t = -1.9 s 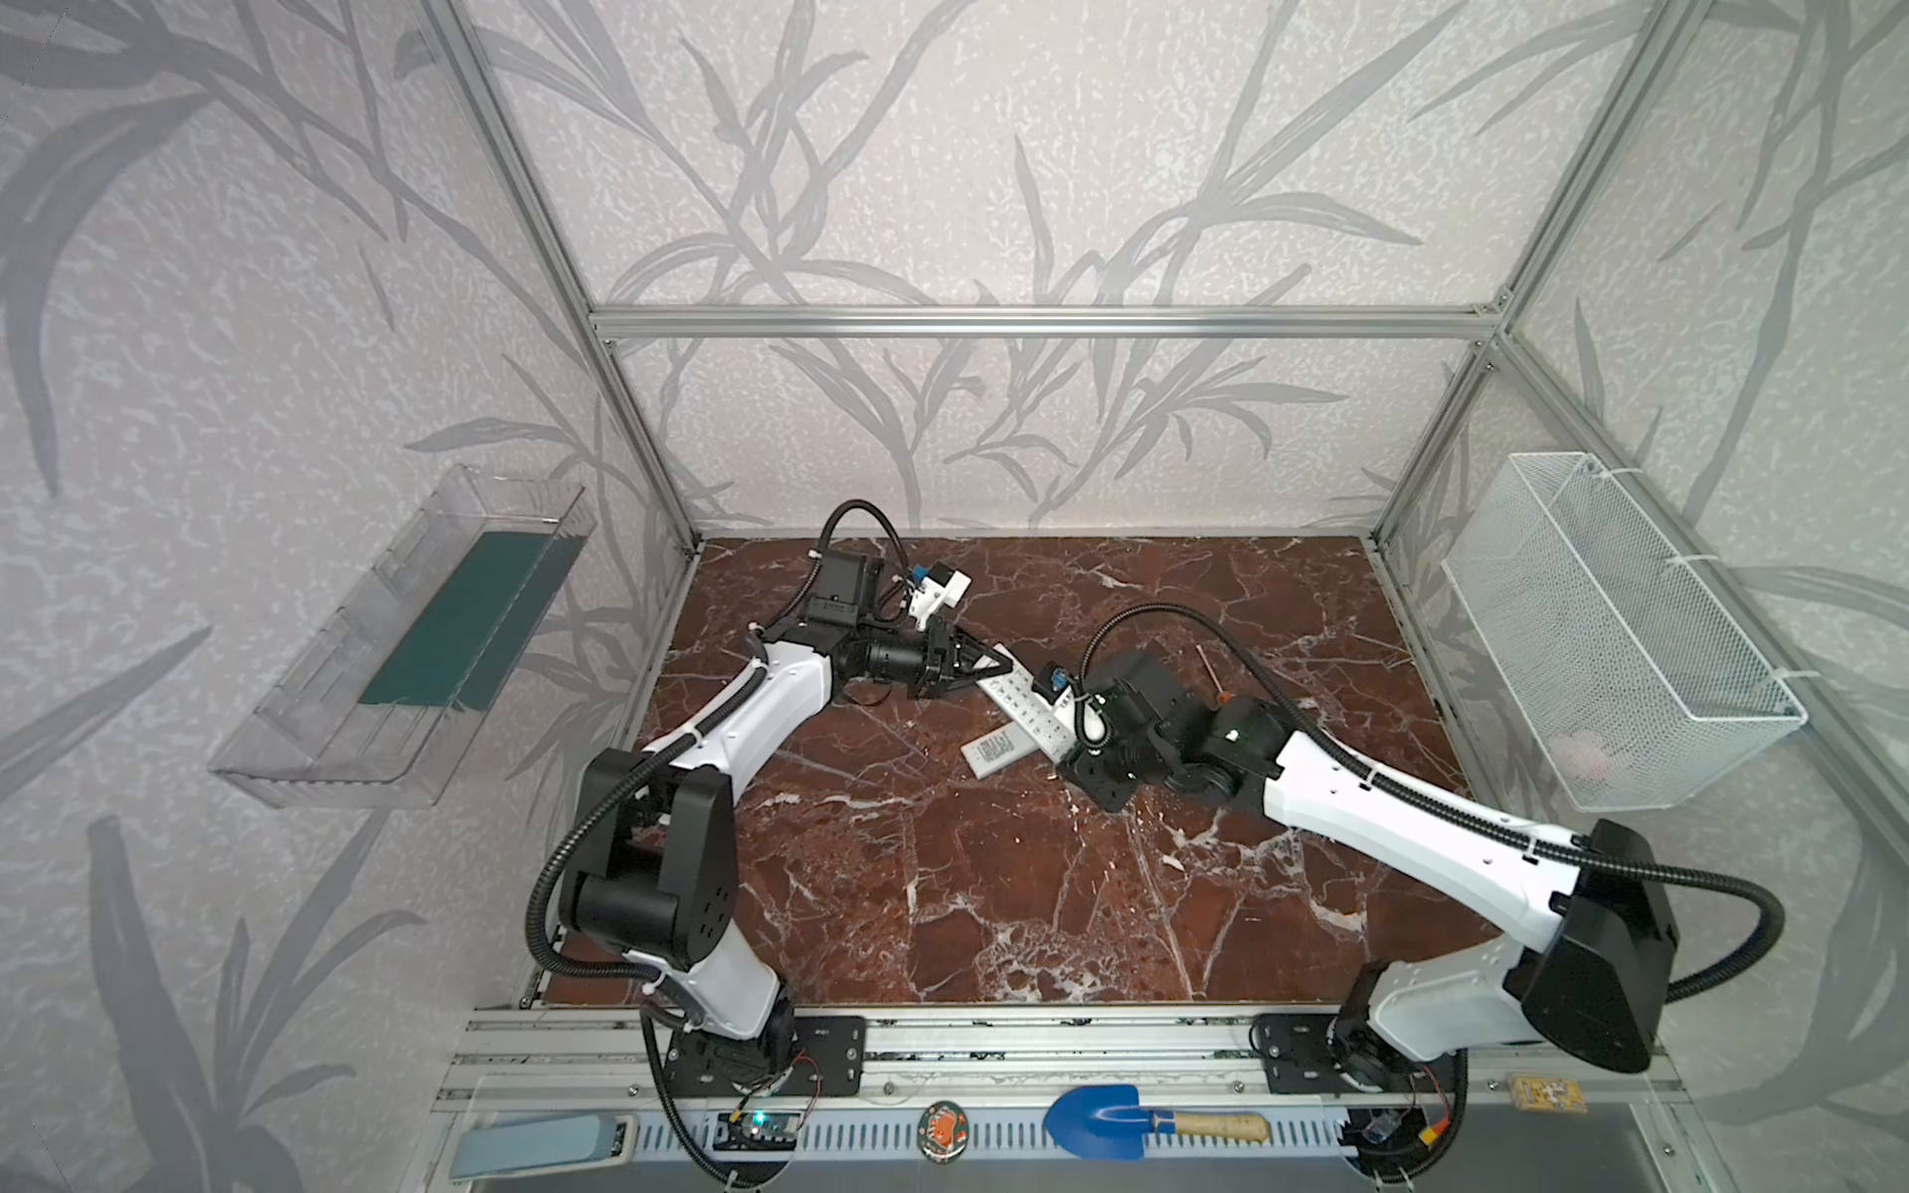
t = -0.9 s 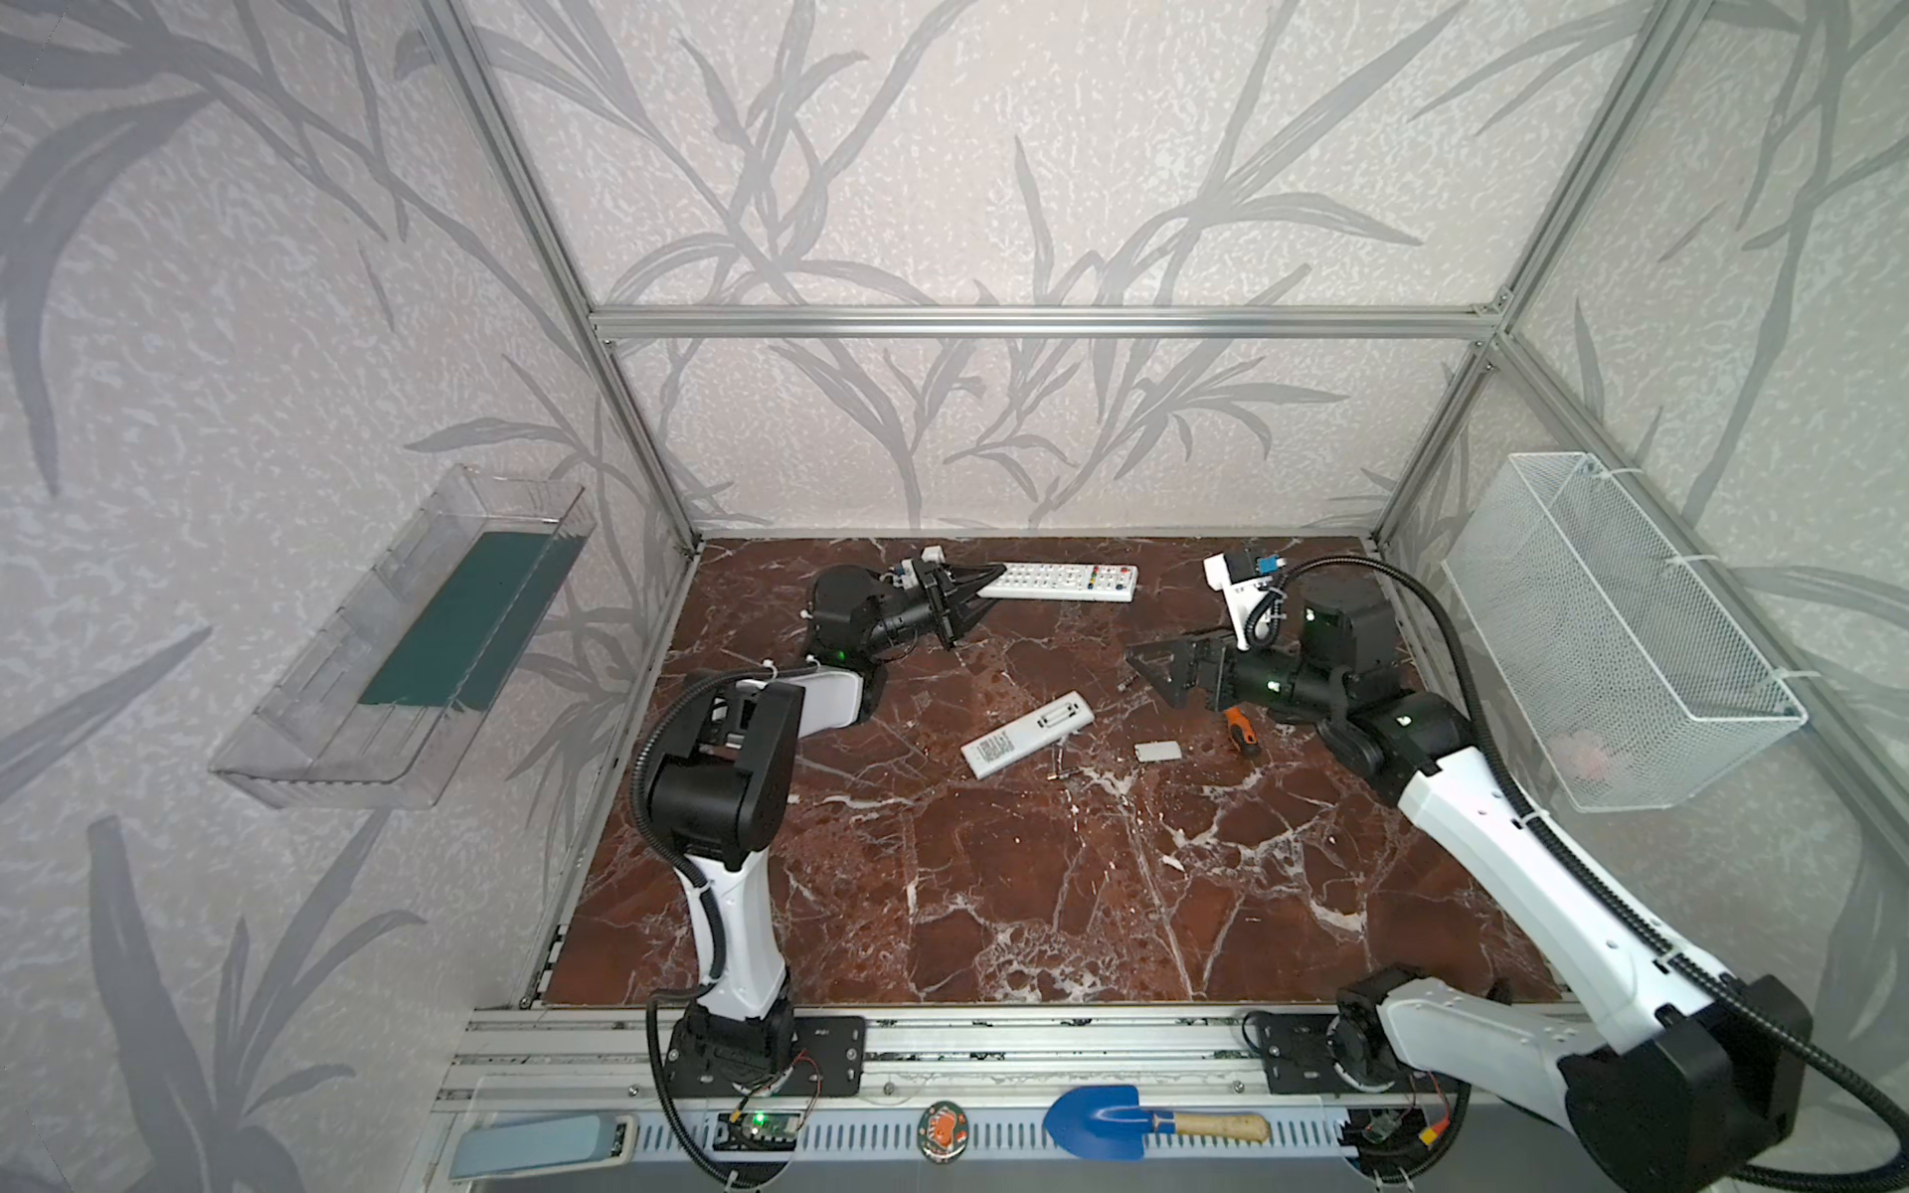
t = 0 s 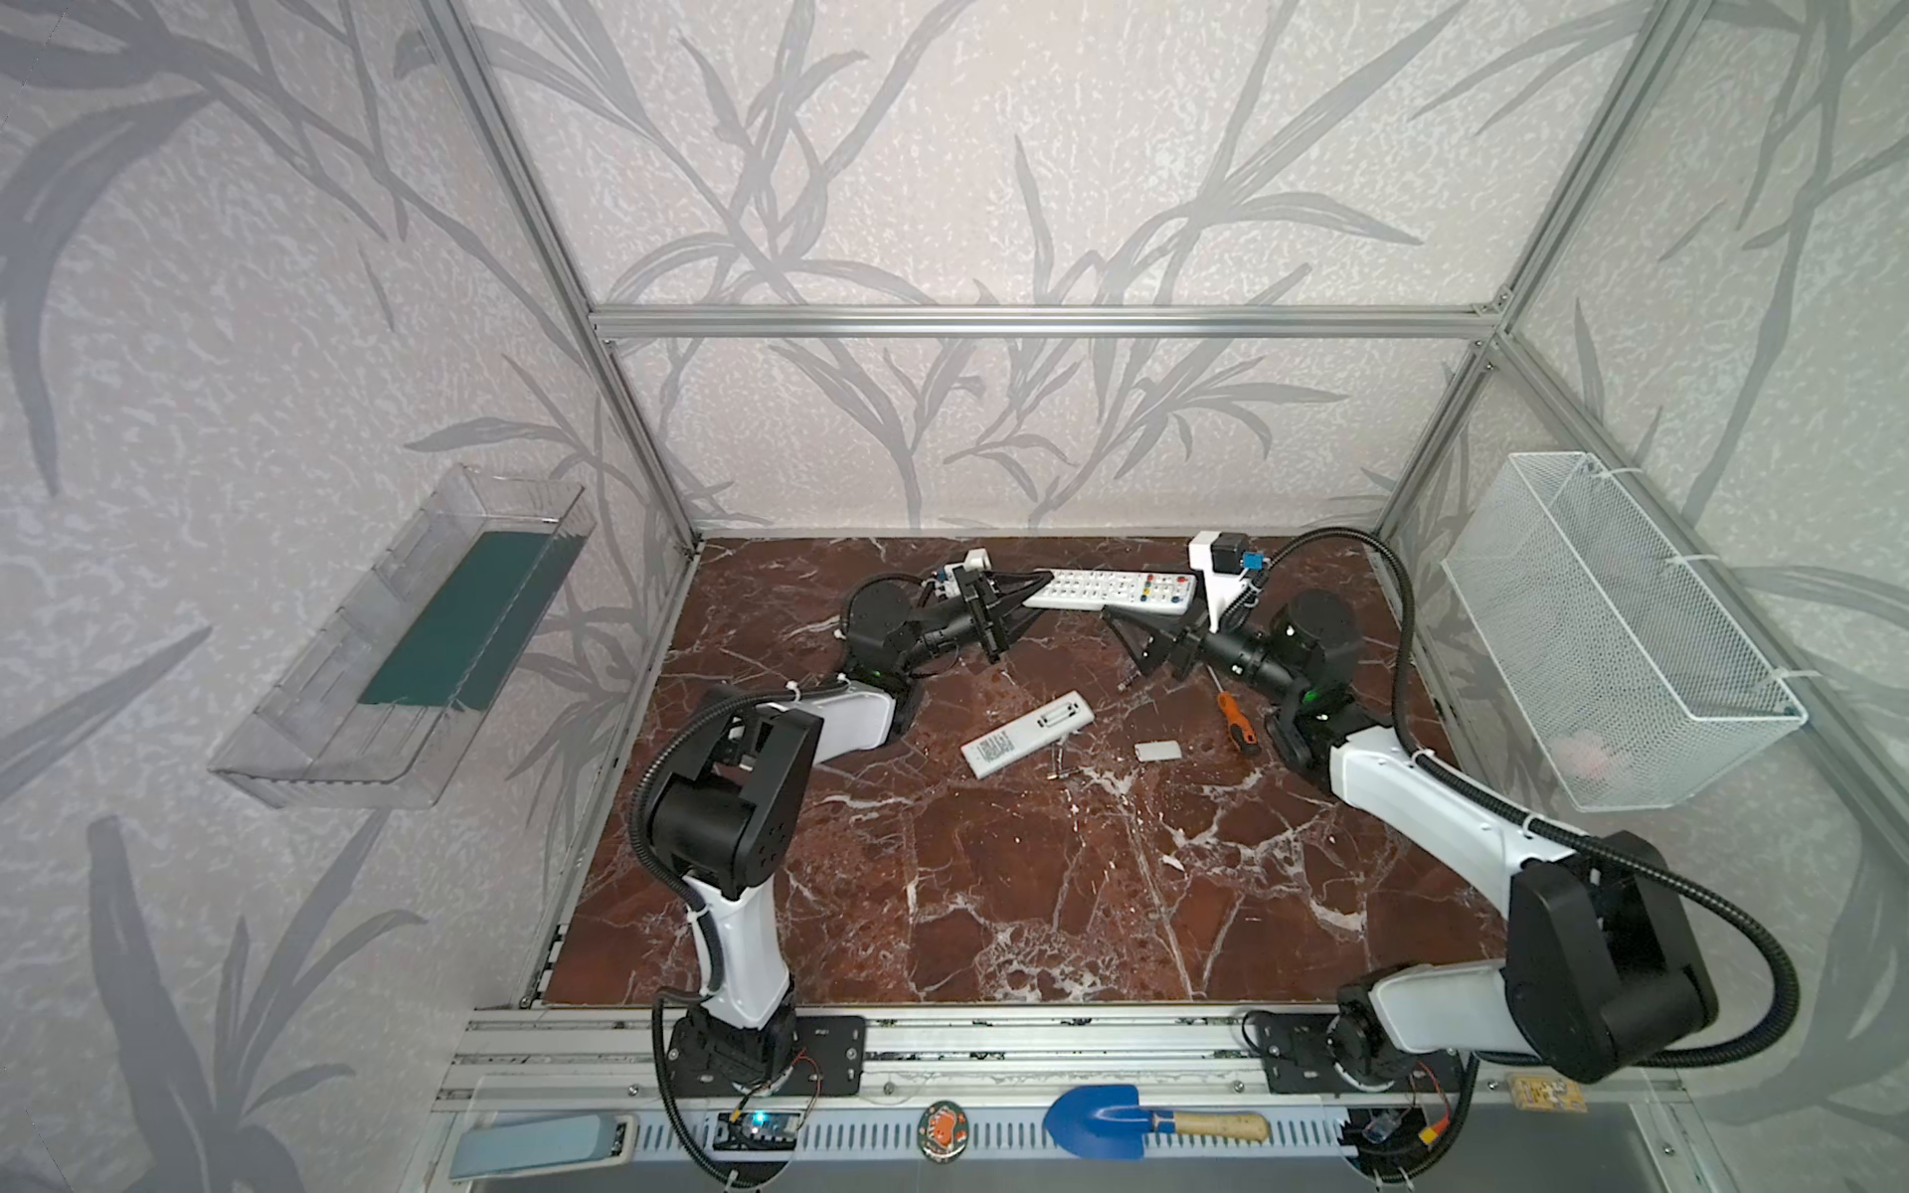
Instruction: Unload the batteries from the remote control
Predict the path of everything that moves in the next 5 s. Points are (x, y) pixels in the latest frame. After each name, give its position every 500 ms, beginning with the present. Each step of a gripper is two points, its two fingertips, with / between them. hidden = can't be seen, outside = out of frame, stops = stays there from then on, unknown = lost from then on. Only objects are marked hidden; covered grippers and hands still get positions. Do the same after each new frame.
white remote control: (1110, 591) (1127, 588) (1142, 599) (1137, 640) (1118, 683) (1107, 681) (1101, 678) (1098, 631) (1090, 616) (1089, 617) (1105, 634)
white battery cover: hidden hidden hidden hidden (1148, 662) (1132, 660) (1117, 652) (1113, 592) (1103, 569) (1101, 567) (1112, 580)
left gripper: (1053, 576)/(1038, 608) (1068, 564)/(1056, 599) (1068, 561)/(1077, 635) (1070, 646)/(1058, 699) (1086, 701)/(1062, 740) (1089, 705)/(1067, 732) (1094, 711)/(1071, 728) (1092, 686)/(1073, 701) (1092, 673)/(1074, 693) (1094, 671)/(1074, 697) (1089, 668)/(1077, 720)
right gripper: (1104, 611)/(1139, 668) (1127, 585)/(1157, 629) (1142, 591)/(1169, 629) (1146, 613)/(1167, 646) (1131, 641)/(1154, 668) (1114, 638)/(1139, 664) (1104, 638)/(1131, 662) (1094, 633)/(1126, 665) (1077, 630)/(1110, 665) (1071, 636)/(1099, 667) (1084, 655)/(1114, 682)

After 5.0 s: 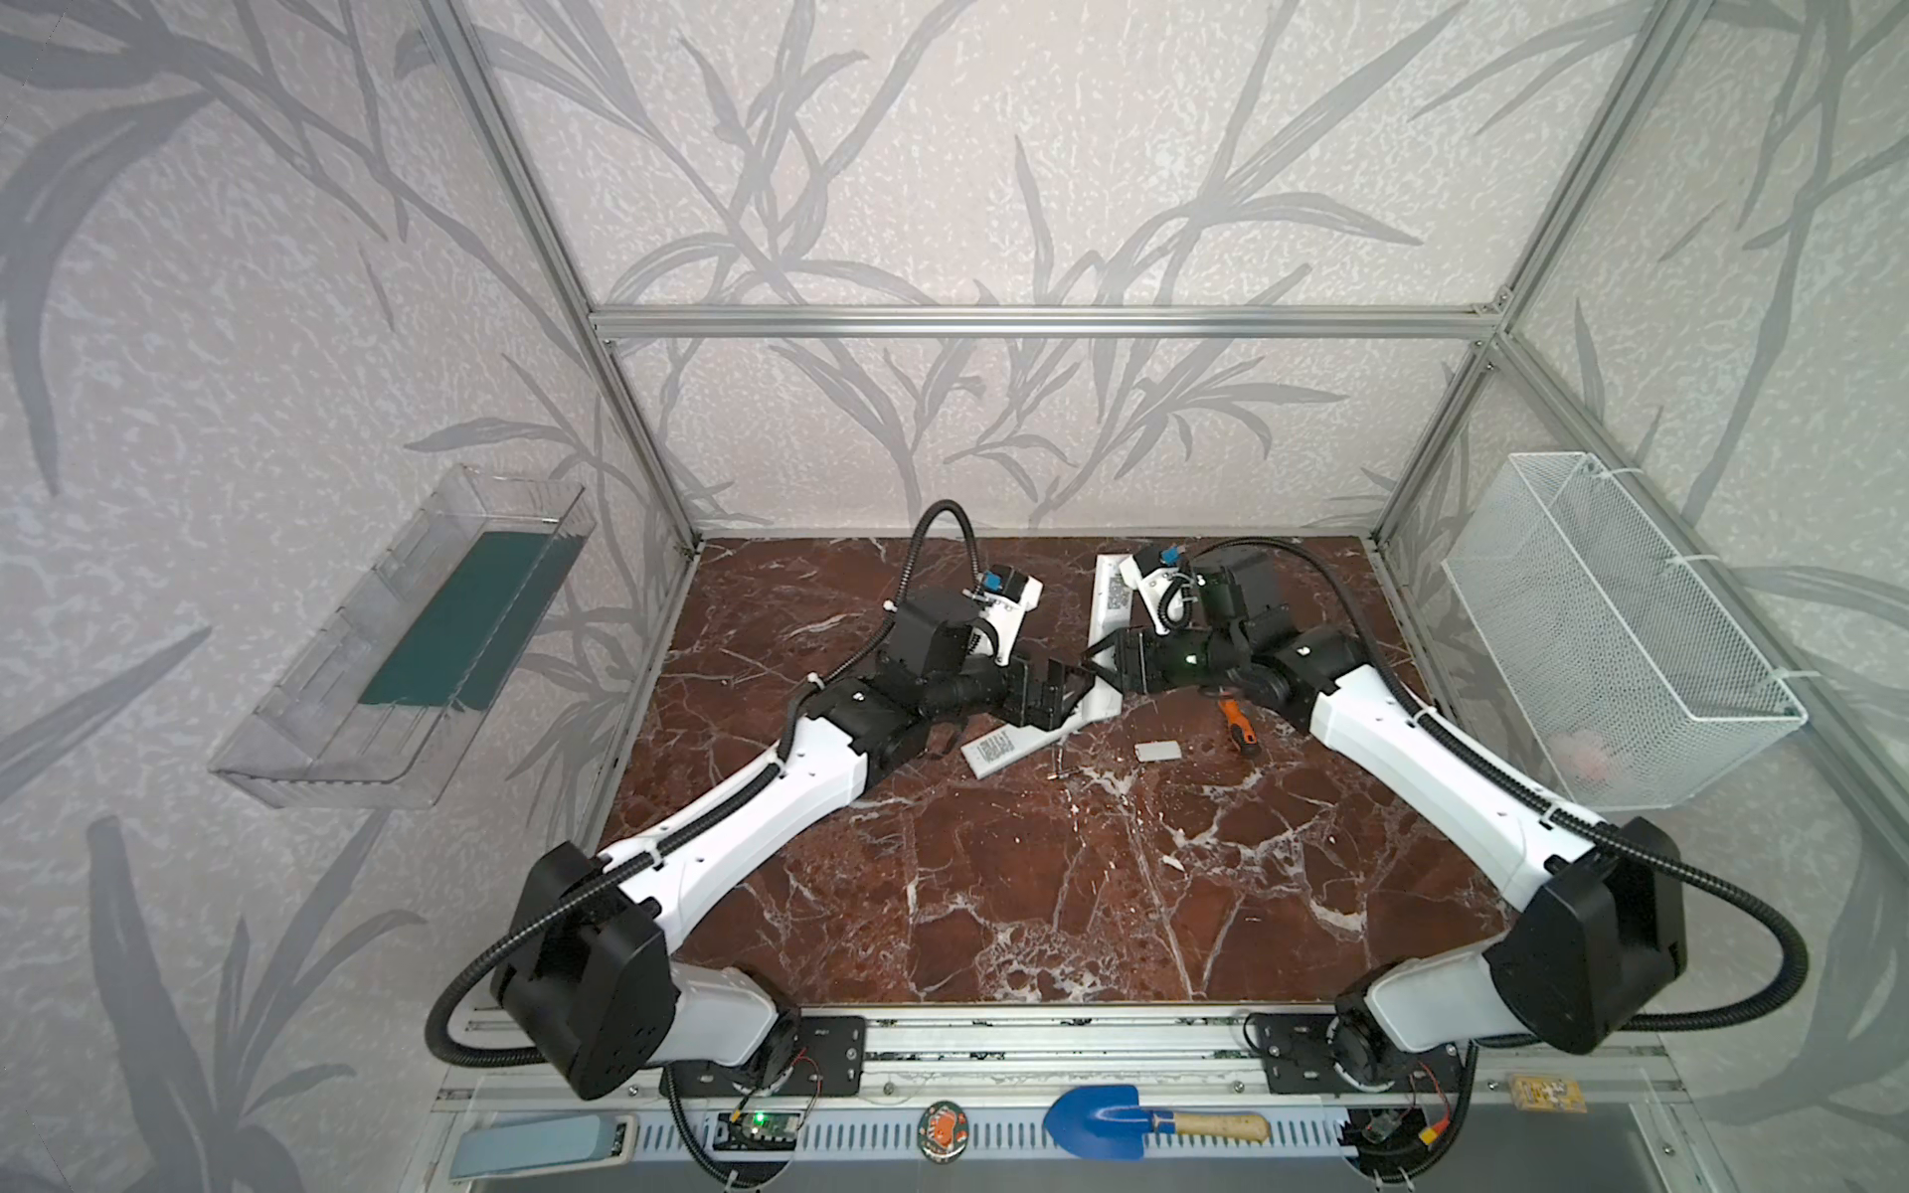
white remote control: (1107, 635) (1116, 696) (1118, 717) (1117, 723) (1115, 727) (1106, 722) (1100, 725) (1086, 731) (1075, 732) (1075, 737) (1085, 747)
white battery cover: (1113, 582) (1135, 720) (1143, 768) (1144, 772) (1145, 775) (1133, 770) (1127, 773) stops
left gripper: (1089, 668)/(1077, 722) (1073, 648)/(1057, 681) (1065, 643)/(1048, 669) (1055, 639)/(1039, 663) (1051, 637)/(1036, 658) (1070, 657)/(1053, 681) (1065, 674)/(1046, 698) (1060, 674)/(1040, 700) (1051, 679)/(1035, 702) (1049, 697)/(1030, 718) (1062, 711)/(1041, 732)
right gripper: (1086, 656)/(1116, 683) (1108, 717)/(1136, 712) (1113, 741)/(1142, 726) (1113, 745)/(1142, 730) (1112, 748)/(1142, 733) (1097, 743)/(1130, 728) (1091, 747)/(1124, 731) (1083, 754)/(1113, 738) (1085, 734)/(1112, 736) (1113, 706)/(1141, 746) (1127, 723)/(1176, 758)

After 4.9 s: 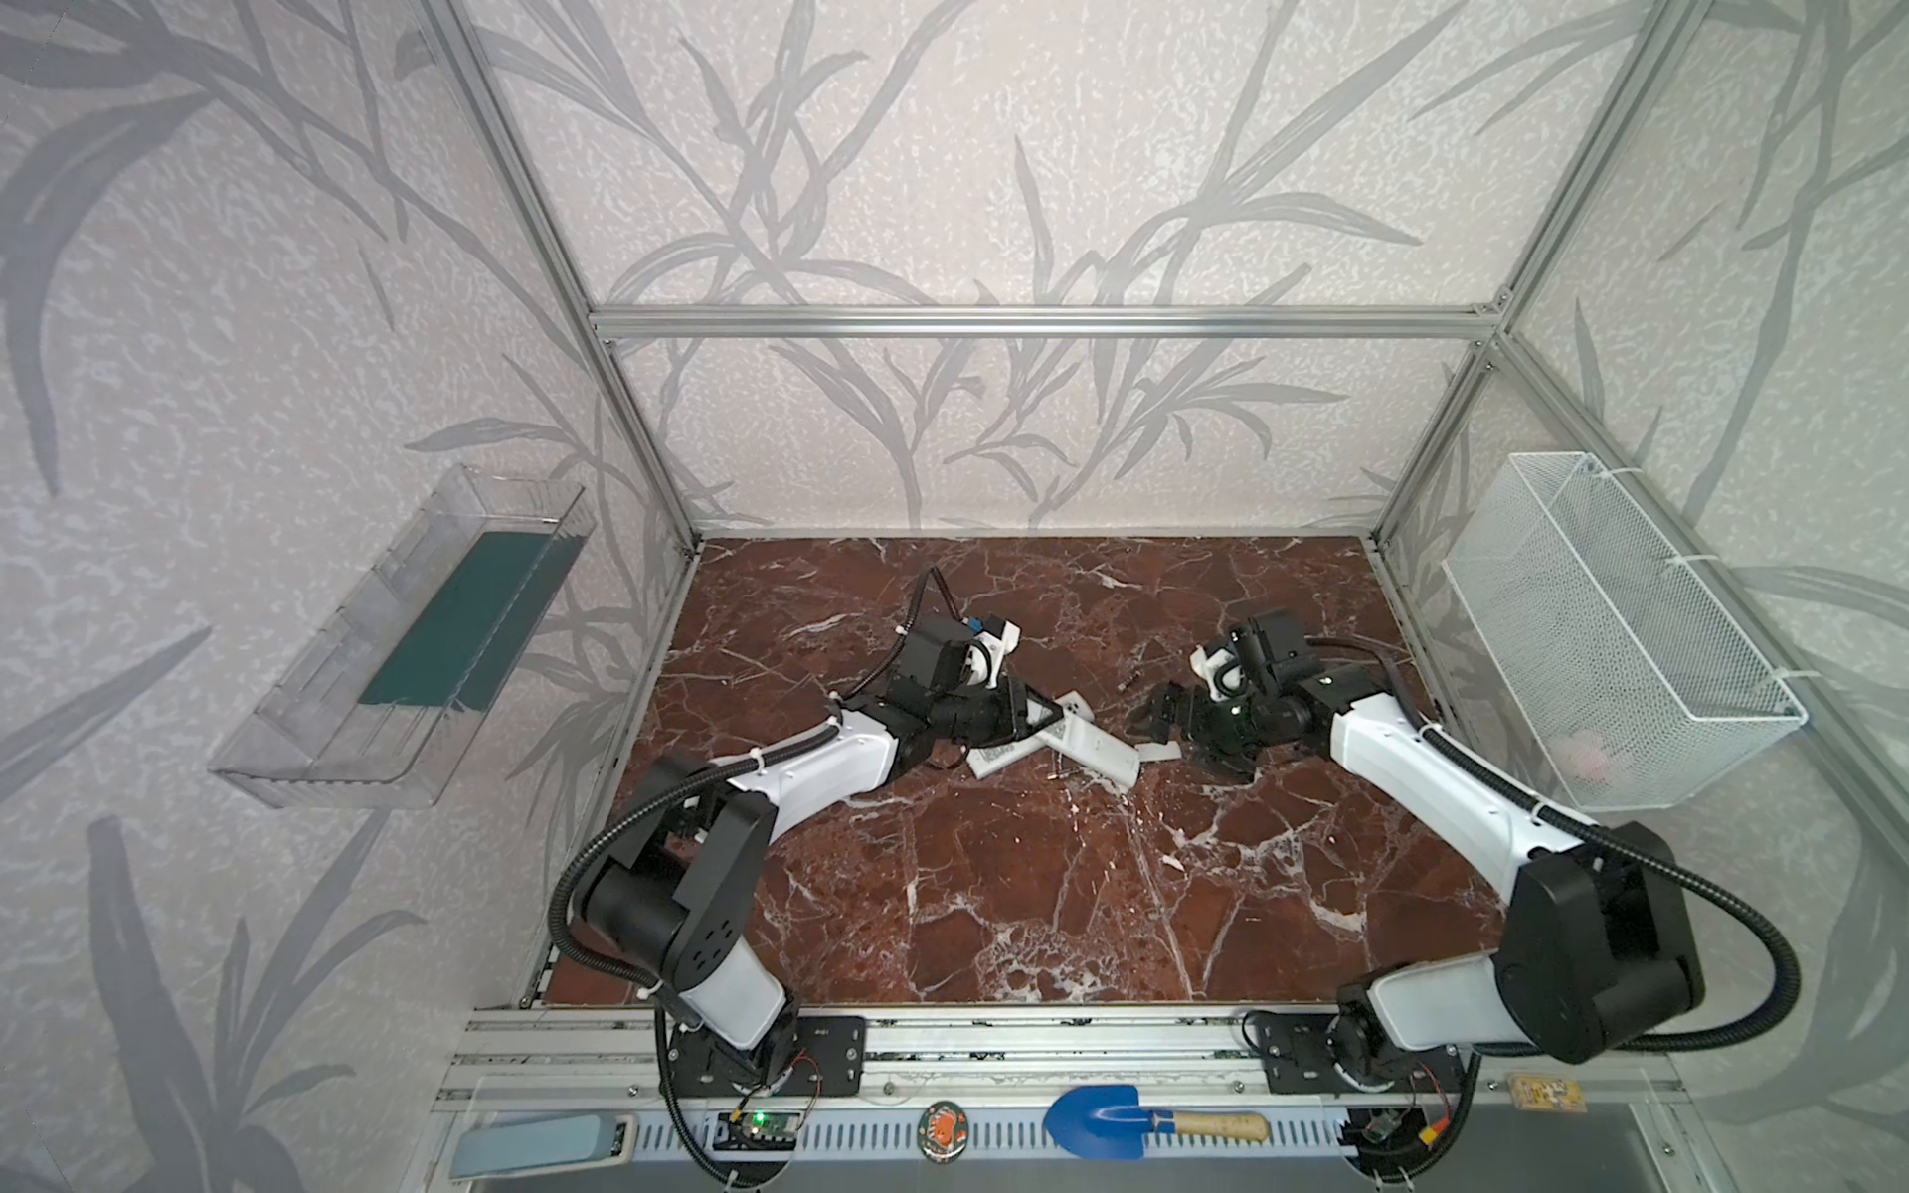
white battery cover: (1116, 767) (1114, 774) (1113, 781) (1113, 784) (1113, 784) (1110, 784) (1110, 786) (1110, 787) (1119, 792) (1151, 816) (1184, 839)
right gripper: (1131, 719)/(1178, 755) (1118, 736)/(1171, 768) (1106, 754)/(1163, 782) (1098, 757)/(1155, 785) (1093, 750)/(1147, 782) (1094, 749)/(1145, 781) (1093, 751)/(1144, 781) (1093, 755)/(1141, 778) (1102, 758)/(1139, 770) (1123, 774)/(1166, 790) (1144, 790)/(1194, 810)

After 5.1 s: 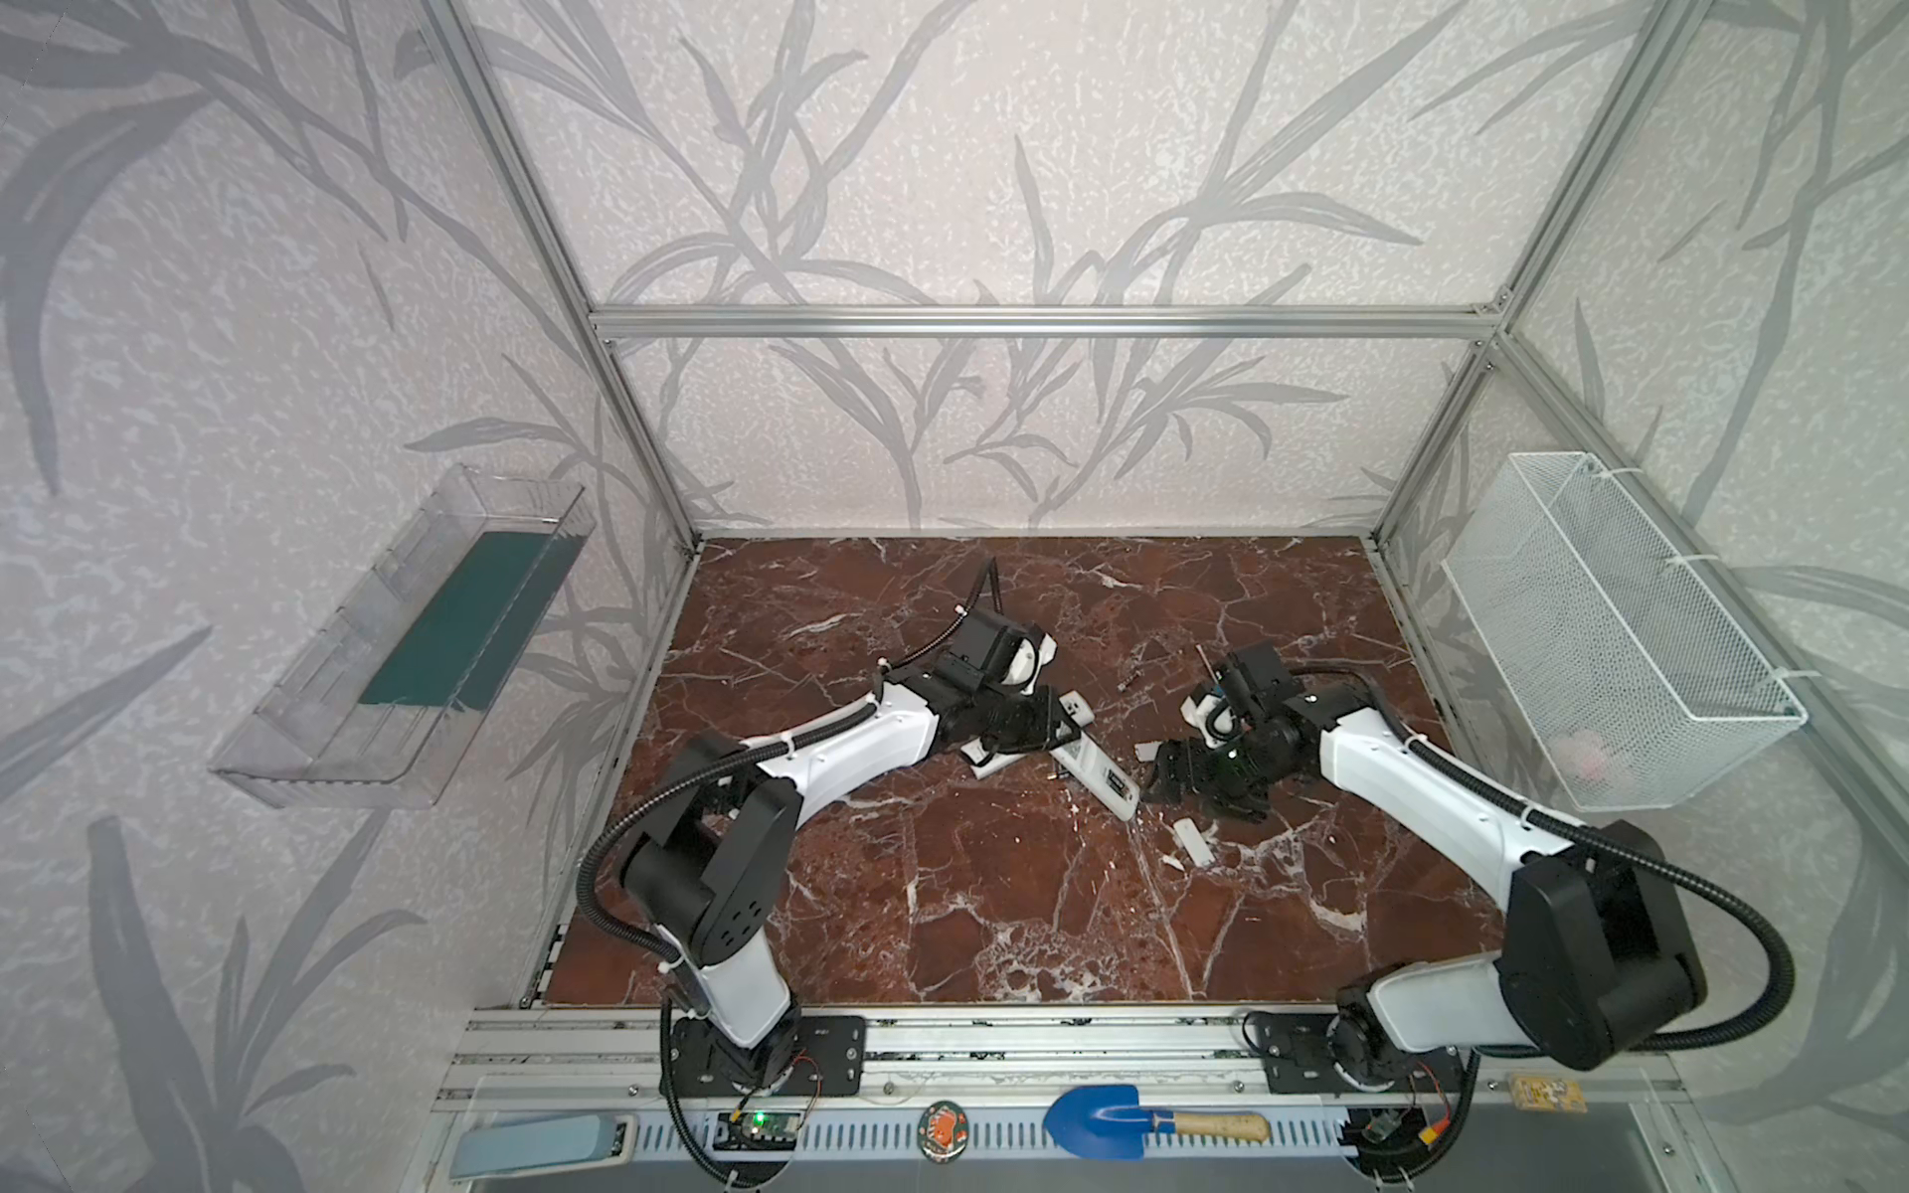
white remote control: (1092, 769) (1081, 773) (1069, 776) (1049, 785) (1038, 800) stops
orange-handled screwdriver: (1229, 704) (1229, 704) (1229, 704) (1229, 704) (1229, 704) (1229, 704) (1229, 704) (1226, 701) (1223, 683) (1202, 646) (1171, 602)
left gripper: (1080, 728)/(1056, 749) (1066, 733)/(1042, 752) (1051, 737)/(1027, 758) (1025, 750)/(1001, 771) (1011, 776)/(987, 797) (1004, 778)/(976, 805) (983, 761)/(964, 787) (960, 689)/(960, 720) (989, 625)/(971, 655) (1030, 579)/(996, 616) (1056, 560)/(1017, 601)
right gripper: (1148, 793)/(1199, 814) (1178, 764)/(1230, 782) (1202, 742)/(1252, 757) (1199, 736)/(1250, 748) (1197, 725)/(1250, 736) (1205, 727)/(1254, 732) (1219, 726)/(1249, 724) (1223, 725)/(1244, 722) (1220, 712)/(1241, 709) (1199, 676)/(1215, 689) (1168, 640)/(1180, 657)

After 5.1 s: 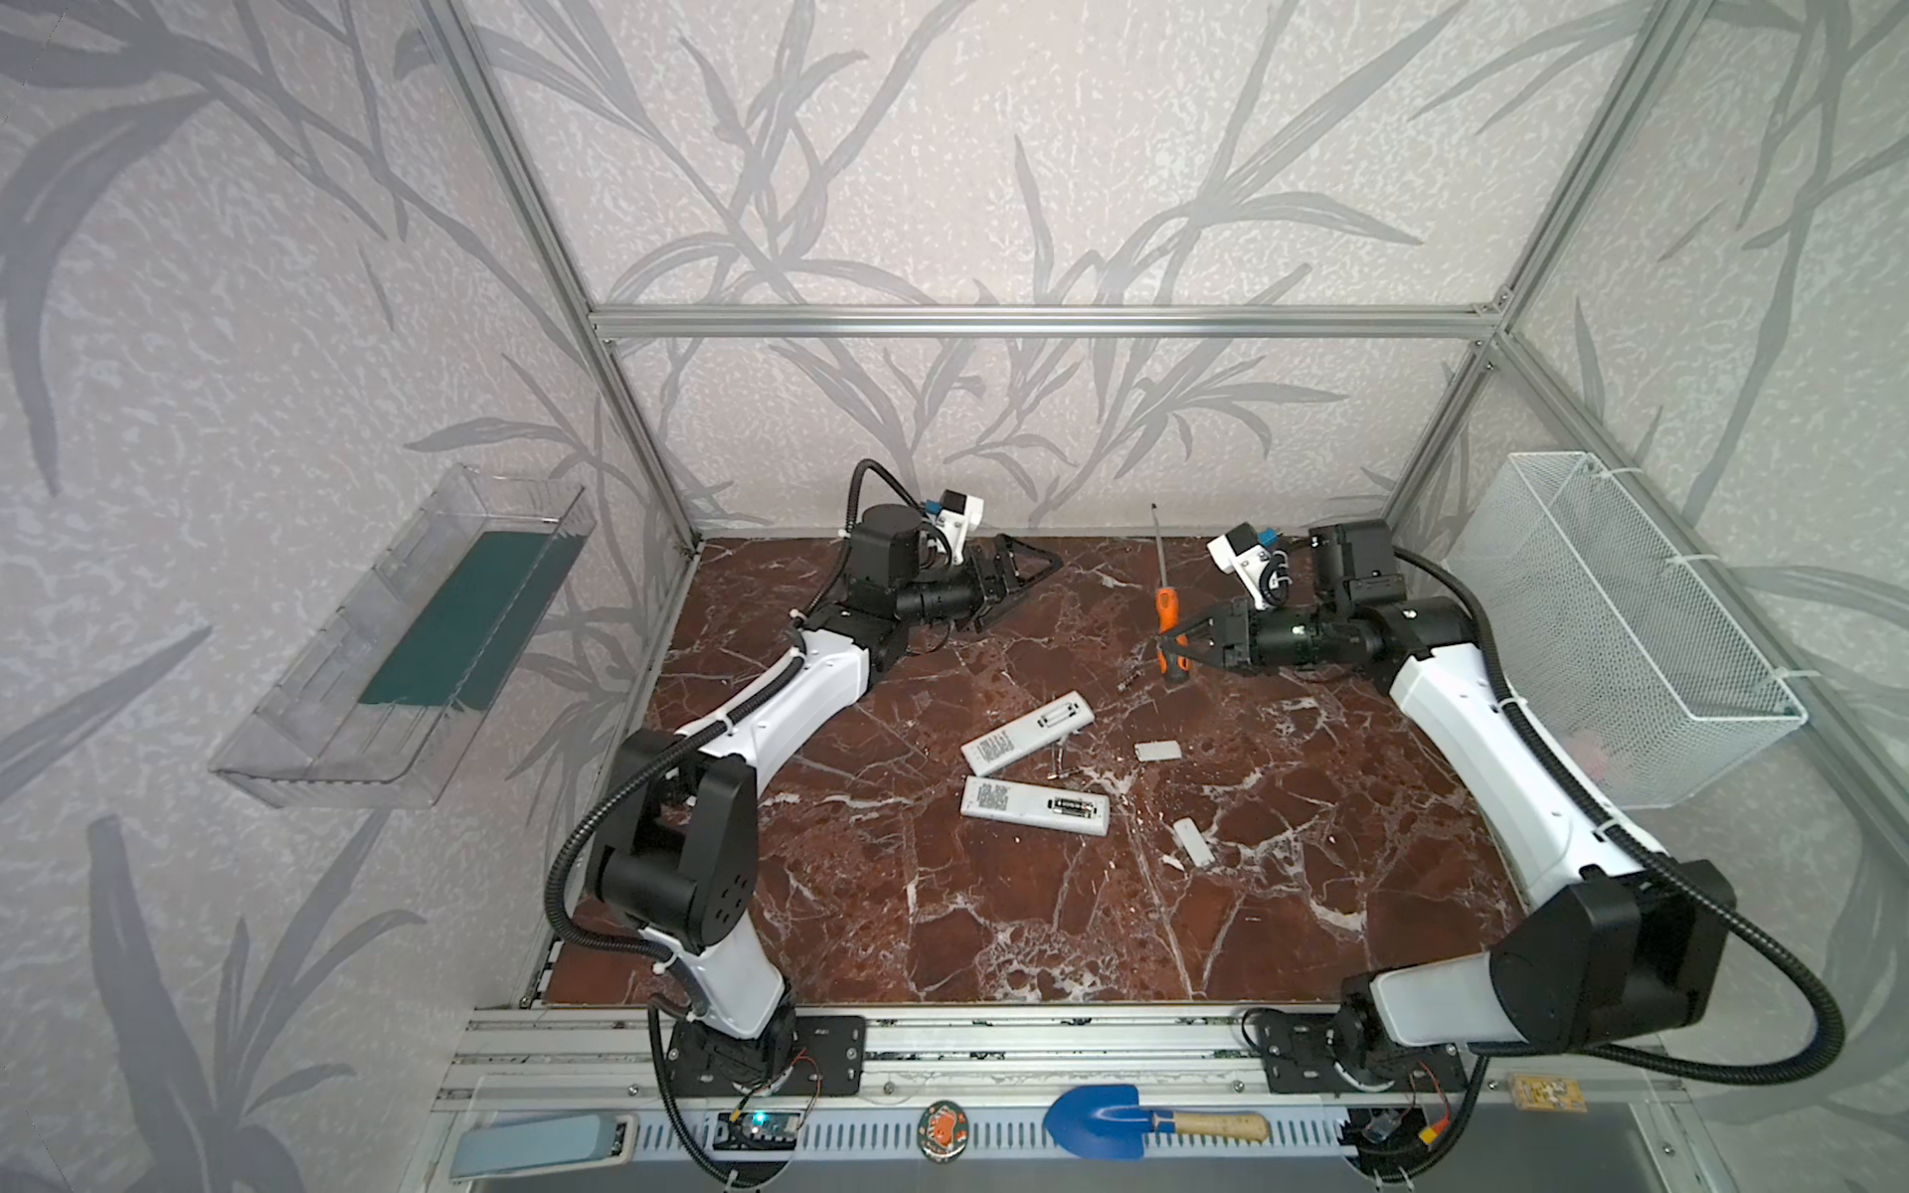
orange-handled screwdriver: (1166, 596) (1113, 620) (1103, 645) (1101, 653) (1101, 657) (1097, 648) (1089, 620) (1086, 606) (1086, 605) (1086, 605) (1102, 610)
left gripper: (1059, 558)/(1020, 599) (1086, 567)/(1059, 596) (1091, 579)/(1071, 599) (1094, 586)/(1076, 602) (1083, 594)/(1070, 608) (1067, 594)/(1058, 606) (1048, 581)/(1042, 593) (1043, 576)/(1037, 588) (1046, 576)/(1040, 588) (1047, 576)/(1041, 588) (1045, 573)/(1032, 633)
right gripper: (1163, 635)/(1175, 653) (1118, 662)/(1134, 680) (1111, 680)/(1128, 697) (1107, 688)/(1127, 703) (1125, 665)/(1151, 687) (1142, 641)/(1173, 673) (1149, 626)/(1181, 672) (1122, 606)/(1145, 656) (1111, 598)/(1132, 641) (1112, 601)/(1128, 631) (1132, 610)/(1144, 634)

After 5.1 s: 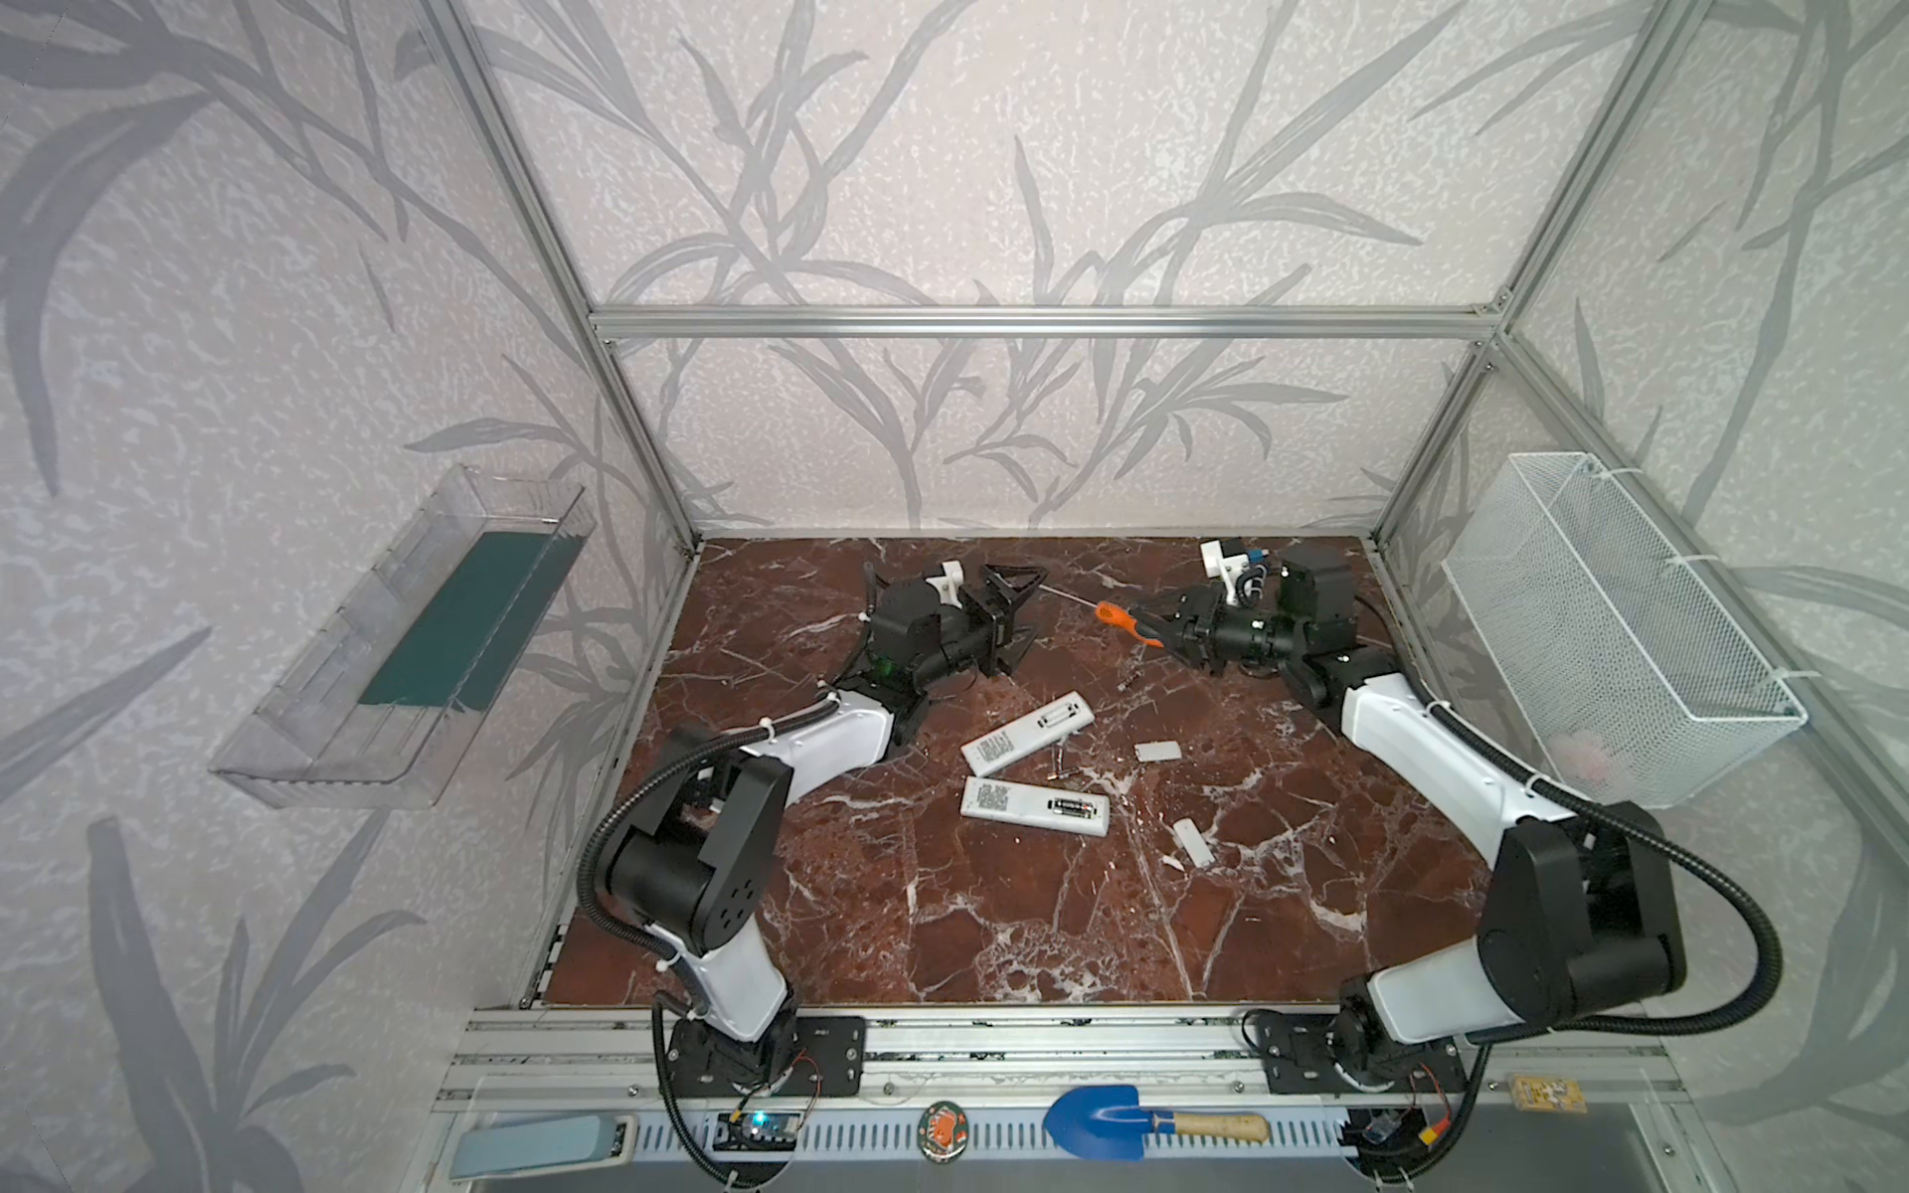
orange-handled screwdriver: (1107, 611) (1154, 683) (1154, 752) (1142, 767) (1142, 772) (1145, 772) (1148, 775) (1146, 790) stops
left gripper: (1044, 573)/(1029, 644) (1029, 662)/(1008, 695) (996, 778)/(954, 796) (1005, 796)/(987, 826) stops
right gripper: (1136, 611)/(1148, 635) (1184, 671)/(1196, 692) (1172, 734)/(1187, 749) (1157, 746)/(1172, 761) (1157, 752)/(1172, 767) (1160, 752)/(1175, 767) (1163, 755)/(1178, 769) (1161, 775)/(1177, 791) (1158, 795)/(1176, 813) stops

